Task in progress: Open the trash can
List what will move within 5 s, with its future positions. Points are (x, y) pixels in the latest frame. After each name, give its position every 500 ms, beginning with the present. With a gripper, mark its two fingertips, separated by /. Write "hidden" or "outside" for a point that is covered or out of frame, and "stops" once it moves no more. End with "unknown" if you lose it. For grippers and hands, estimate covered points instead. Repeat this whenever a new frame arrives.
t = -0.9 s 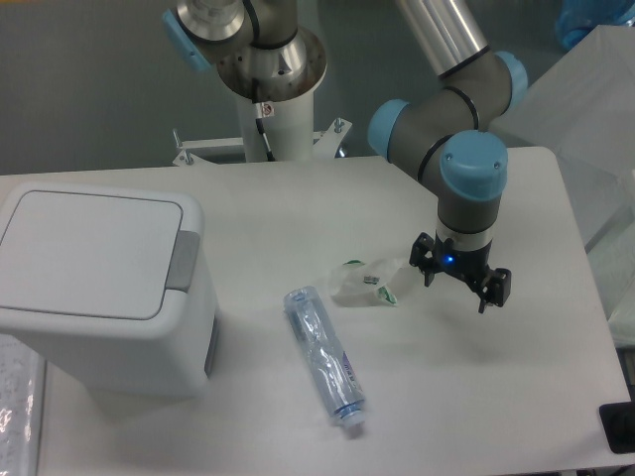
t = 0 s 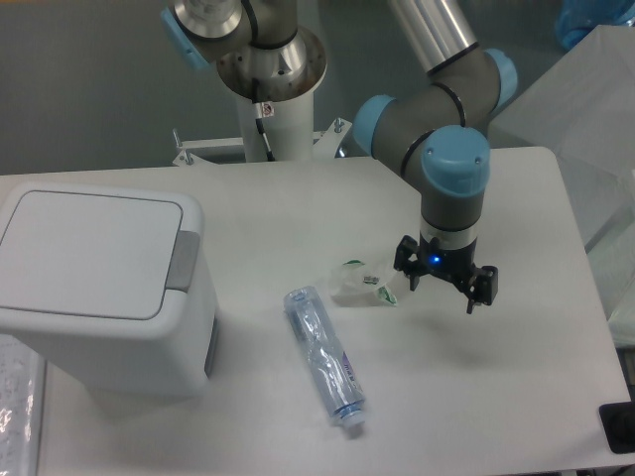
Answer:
white trash can lid: (87, 254) (87, 254) (87, 254) (87, 254) (87, 254) (87, 254) (56, 234) (15, 214) (12, 222) stops
gripper: (472, 304)/(419, 284) (436, 325)/(377, 313) (402, 338)/(333, 332) (335, 330)/(261, 321) (284, 275)/(211, 262) (257, 280)/(185, 263) (261, 286)/(189, 271) (260, 286)/(188, 270) (330, 293)/(253, 281) (442, 310)/(371, 303) (489, 326)/(426, 308)

